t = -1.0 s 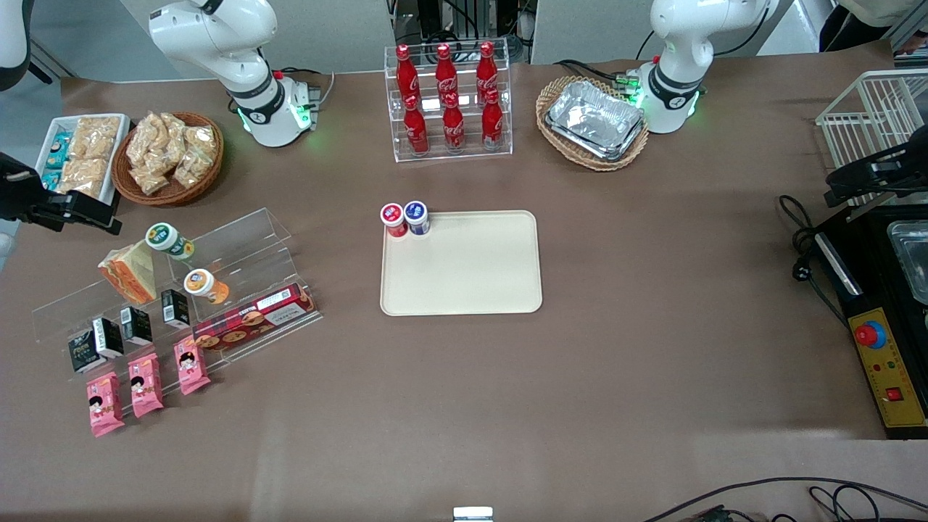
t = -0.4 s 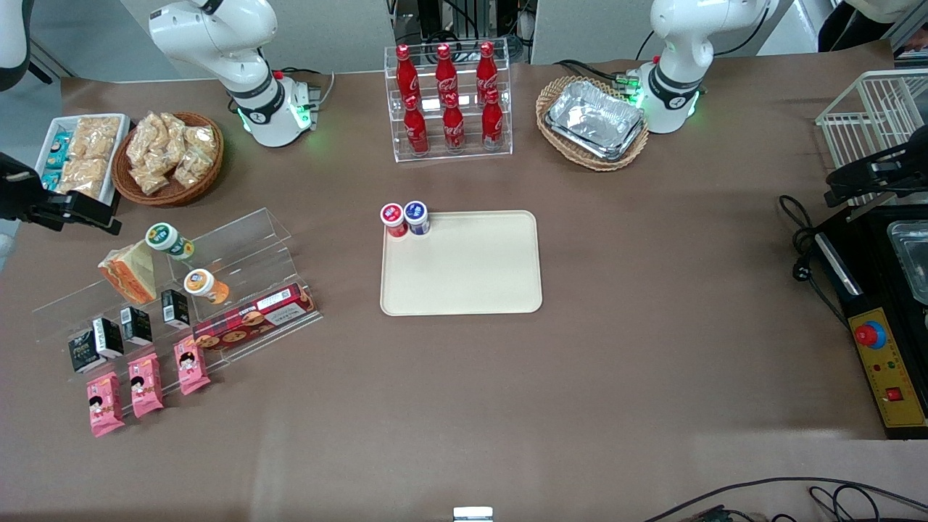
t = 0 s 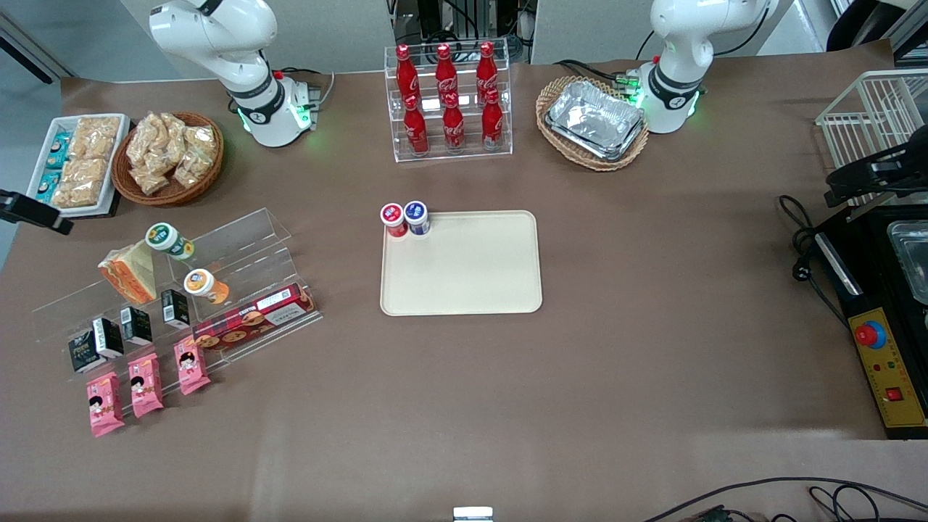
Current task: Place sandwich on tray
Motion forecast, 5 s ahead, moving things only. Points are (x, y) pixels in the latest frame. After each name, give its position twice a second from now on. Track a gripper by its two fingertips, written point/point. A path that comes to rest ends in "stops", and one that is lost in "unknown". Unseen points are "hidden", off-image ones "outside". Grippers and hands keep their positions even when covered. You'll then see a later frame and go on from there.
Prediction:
gripper: (22, 218)/(69, 229) (11, 222)/(55, 235) (41, 237)/(86, 244) (78, 243)/(121, 240) (98, 252)/(140, 248) (94, 260)/(138, 256) (94, 265)/(138, 261) (98, 270)/(142, 265) (101, 270)/(144, 265) (109, 269)/(134, 266) (104, 269)/(122, 266)

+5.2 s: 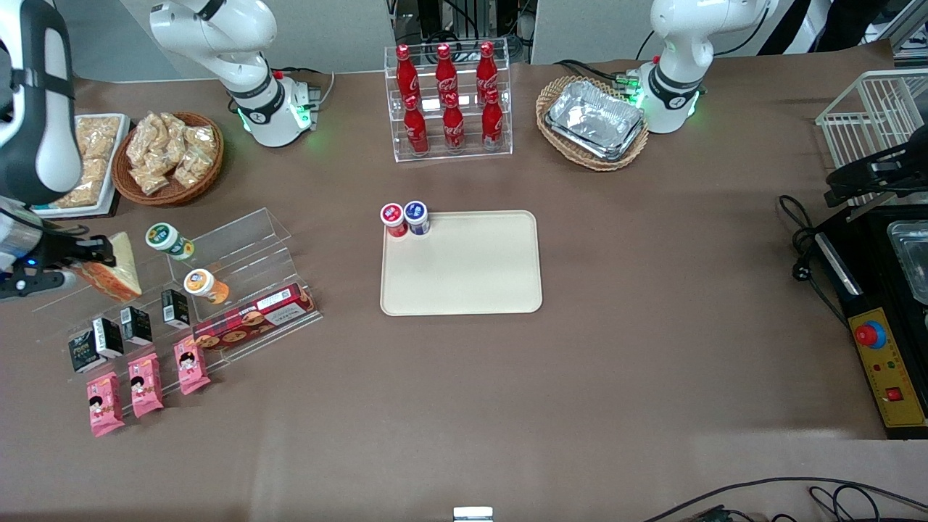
wrapped triangular sandwich: (112, 267) (211, 258) (309, 250) (377, 251) (431, 257) (443, 276) (452, 281) stops
gripper: (93, 266)/(113, 262) (132, 265)/(153, 256) (276, 251)/(291, 235) (388, 247)/(397, 231) (433, 264)/(438, 248) (442, 281)/(447, 266) (450, 283)/(456, 268) (451, 290)/(461, 268) (441, 304)/(461, 273) (382, 306)/(416, 276) (271, 295)/(319, 272)

